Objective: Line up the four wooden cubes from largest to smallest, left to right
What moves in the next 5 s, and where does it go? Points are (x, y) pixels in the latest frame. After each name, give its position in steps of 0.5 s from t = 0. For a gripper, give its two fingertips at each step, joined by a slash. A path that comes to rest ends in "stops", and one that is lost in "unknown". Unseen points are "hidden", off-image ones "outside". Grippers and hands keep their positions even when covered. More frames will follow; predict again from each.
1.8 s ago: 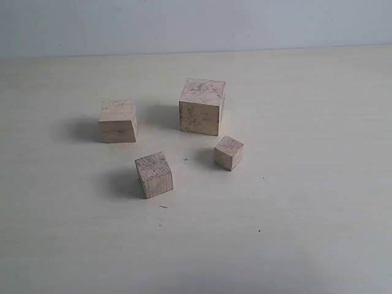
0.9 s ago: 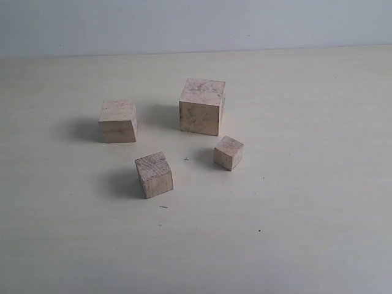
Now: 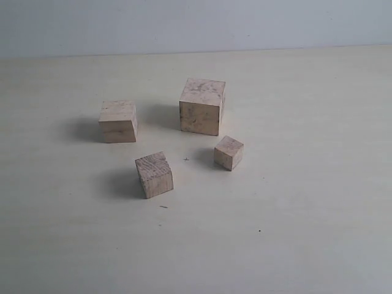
largest wooden cube: (203, 106) (203, 106) (203, 106) (203, 106) (203, 106) (203, 106) (203, 106) (203, 105) (202, 106) (187, 63) (76, 135)
robot's right gripper: outside (283, 98)/(283, 98) (254, 39)/(255, 39) (255, 46)/(283, 24) (218, 74)/(240, 38) (203, 87)/(217, 48) (193, 97)/(207, 60) (192, 110)/(204, 74) (198, 118)/(209, 85) (187, 77)/(195, 44) (72, 148)/(79, 104)

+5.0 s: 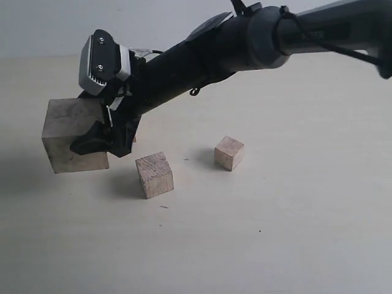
largest wooden cube: (76, 135) (94, 134) (112, 134) (105, 141) (100, 143) (104, 142) (106, 141) (108, 138) stops
second-largest pale wooden cube: (119, 121) (125, 113) (132, 105) hidden hidden hidden hidden hidden (134, 102) stops
robot's right gripper: (72, 148)/(79, 104) (85, 161)/(94, 123) (116, 136)/(128, 103) (99, 160)/(107, 124) (98, 159)/(108, 122) (103, 161)/(108, 123) (104, 154)/(115, 119) (101, 149)/(115, 104) (89, 81)/(126, 49) (95, 50)/(140, 45) (101, 49)/(148, 45)

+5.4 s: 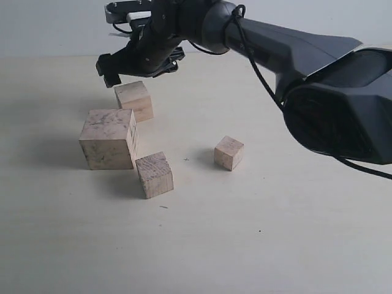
second-largest pale wooden cube: (134, 102) (140, 98) (145, 93) (155, 81) (178, 81) (178, 112) (163, 134) (154, 140) (151, 140) (149, 141) (148, 141)
robot's right gripper: (109, 82)/(152, 74) (110, 97)/(152, 88) (118, 98)/(148, 91) (131, 71)/(162, 59) (167, 57)/(184, 39) (173, 120)/(172, 98) (164, 141)/(159, 118) (153, 148)/(149, 123) (151, 147)/(149, 123) (146, 149)/(145, 125) (146, 149)/(145, 124)

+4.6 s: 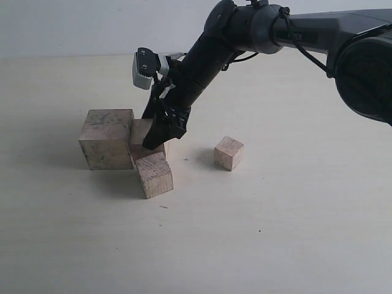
third-largest dark-grained wooden cube: (154, 175) (155, 176) (156, 177) (156, 177) (156, 177) (156, 177) (156, 177) (157, 177) (173, 168) (242, 99) (240, 80)
robot's right gripper: (146, 149)/(145, 125) (148, 154)/(147, 126) (139, 131)/(145, 101) (174, 66)/(174, 66) (146, 143)/(147, 143) (134, 177)/(180, 166) (128, 171)/(175, 162) (131, 181)/(175, 172) (150, 186)/(183, 174) (244, 80)/(274, 65) (224, 83)/(242, 68)

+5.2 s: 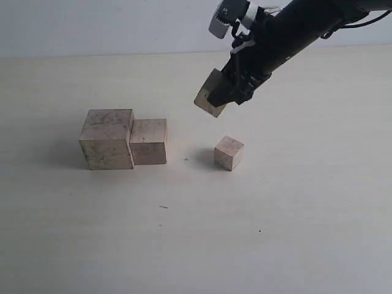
third-largest dark-grained wooden cube: (214, 93) (197, 114) (192, 133) (189, 136) (188, 140) (187, 143) (186, 147) (186, 147) (186, 146) (185, 145) (181, 144)
robot's right gripper: (210, 102)/(220, 82) (197, 126)/(199, 102) (193, 145)/(193, 121) (189, 148)/(191, 124) (188, 155)/(189, 132) (186, 154)/(188, 128) (180, 139)/(186, 113) (197, 130)/(209, 110) (201, 161)/(215, 140) (190, 160)/(207, 141) (181, 163)/(199, 145)

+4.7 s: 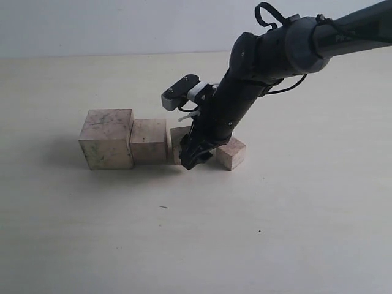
third-largest dark-grained wooden cube: (184, 145) (179, 144) (175, 143) stops
smallest wooden cube: (230, 153) (230, 153) (230, 153) (230, 153) (230, 153) (230, 153) (230, 153) (227, 151) (222, 147) (217, 143) (208, 142)
robot's right gripper: (185, 167)/(202, 148) (181, 162)/(198, 144) (171, 159)/(192, 144) (185, 146)/(204, 128) (251, 112)/(251, 111) (220, 133)/(249, 113) (220, 156)/(247, 137) (226, 163)/(243, 151) (239, 123)/(247, 106) (225, 146)/(223, 128) (209, 151)/(206, 133)

